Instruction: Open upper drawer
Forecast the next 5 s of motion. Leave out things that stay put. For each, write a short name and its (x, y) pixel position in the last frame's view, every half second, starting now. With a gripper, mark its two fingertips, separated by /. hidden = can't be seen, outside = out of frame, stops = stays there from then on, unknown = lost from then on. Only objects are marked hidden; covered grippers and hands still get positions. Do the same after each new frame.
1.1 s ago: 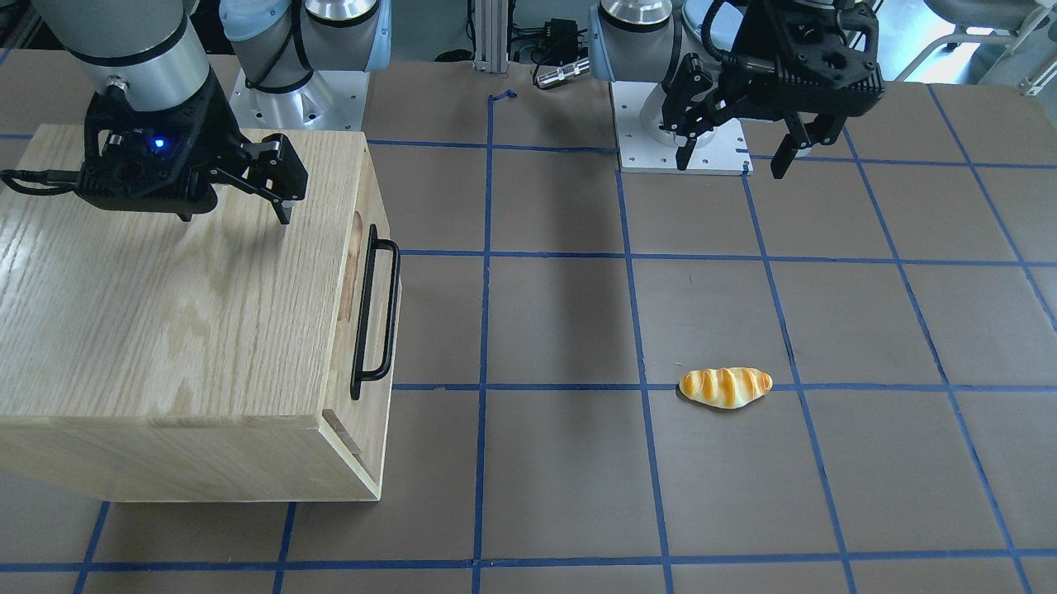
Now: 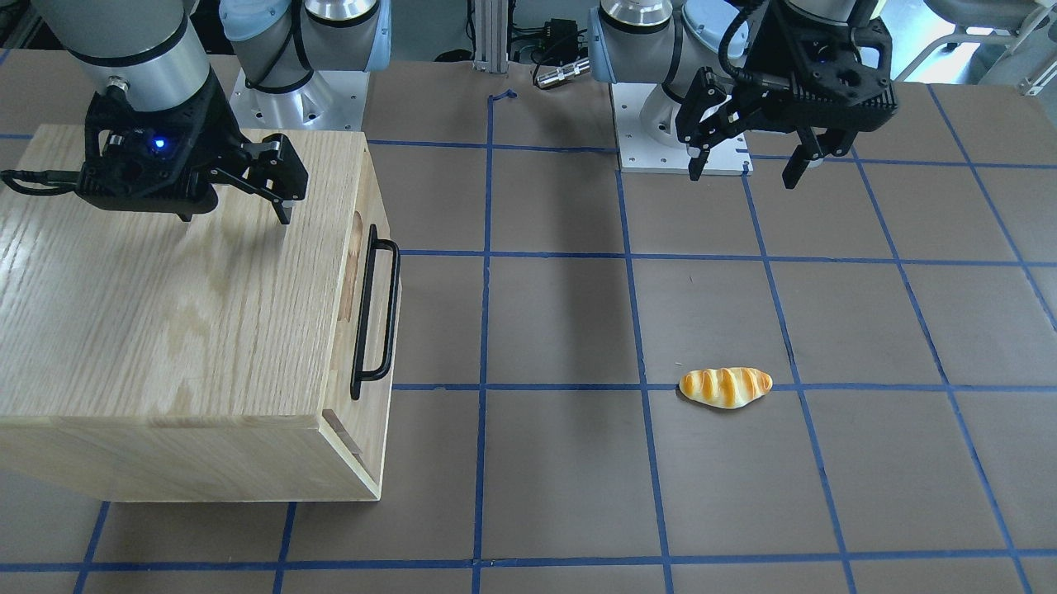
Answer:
wooden drawer with black handle: (277, 297) (277, 297) (277, 297) (277, 297) (277, 297) (277, 297) (277, 297) (277, 297) (277, 297) (283, 297) (299, 297)
robot's left gripper: (782, 185)/(695, 178) (779, 204)/(693, 198) (787, 207)/(699, 201) (782, 220)/(694, 213) (696, 281)/(617, 272) (542, 338)/(463, 329) (458, 332)/(380, 326) (452, 315)/(378, 308) (452, 320)/(379, 313) (459, 320)/(387, 310) (478, 319)/(406, 308)

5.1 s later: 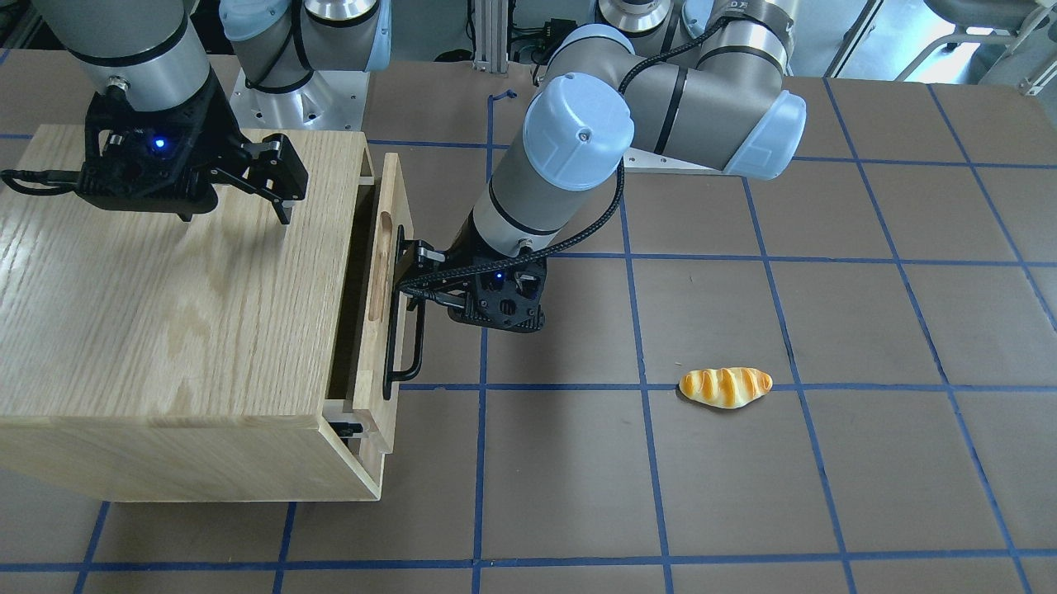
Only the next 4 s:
wooden drawer with black handle: (304, 297) (334, 297) (365, 297) (394, 297) (420, 297) (435, 297) (449, 297) stops
robot's left gripper: (482, 320)/(411, 309) (504, 328)/(433, 317) (537, 331)/(467, 322) (574, 328)/(505, 321) (601, 325)/(532, 317) (622, 323)/(554, 316) (641, 322)/(572, 314) (688, 285)/(616, 278) (767, 191)/(682, 185)

